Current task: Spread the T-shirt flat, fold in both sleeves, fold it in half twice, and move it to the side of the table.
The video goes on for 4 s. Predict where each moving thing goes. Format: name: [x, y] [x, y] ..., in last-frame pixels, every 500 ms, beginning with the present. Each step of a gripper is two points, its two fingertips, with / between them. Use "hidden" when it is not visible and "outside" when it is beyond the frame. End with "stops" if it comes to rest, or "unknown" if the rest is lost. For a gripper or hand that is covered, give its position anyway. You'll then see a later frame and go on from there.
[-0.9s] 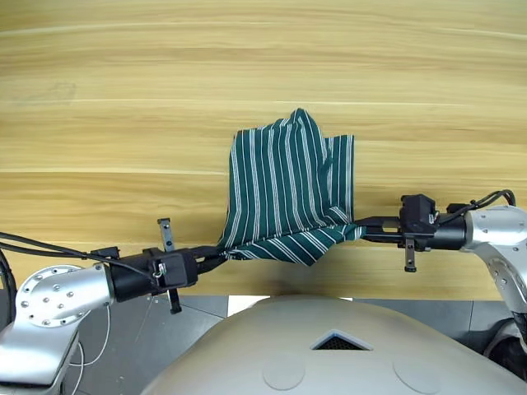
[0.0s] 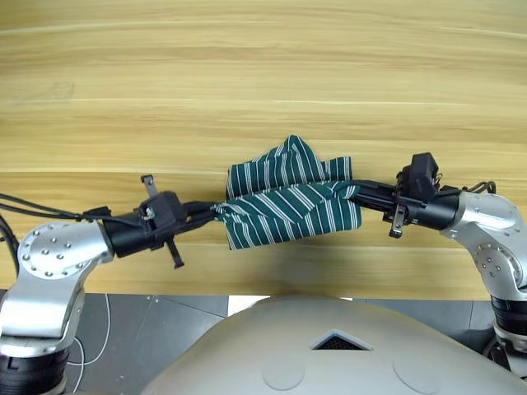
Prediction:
green striped T-shirt: [291, 197] [296, 190] [300, 184] [303, 179] [303, 179] [303, 179] [305, 176] [433, 115] [441, 114]
left gripper: [222, 205]/[223, 210] [222, 189]/[229, 198] [222, 174]/[234, 187] [225, 164]/[240, 184] [144, 77]/[193, 91] [118, 54]/[170, 55] [137, 49]/[189, 53] [109, 45]/[163, 45] [127, 57]/[179, 58]
right gripper: [344, 193]/[346, 184] [343, 179]/[350, 168] [342, 164]/[354, 152] [340, 151]/[357, 137] [346, 91]/[377, 67] [285, 123]/[303, 94] [289, 140]/[301, 112] [473, 120]/[481, 117] outside

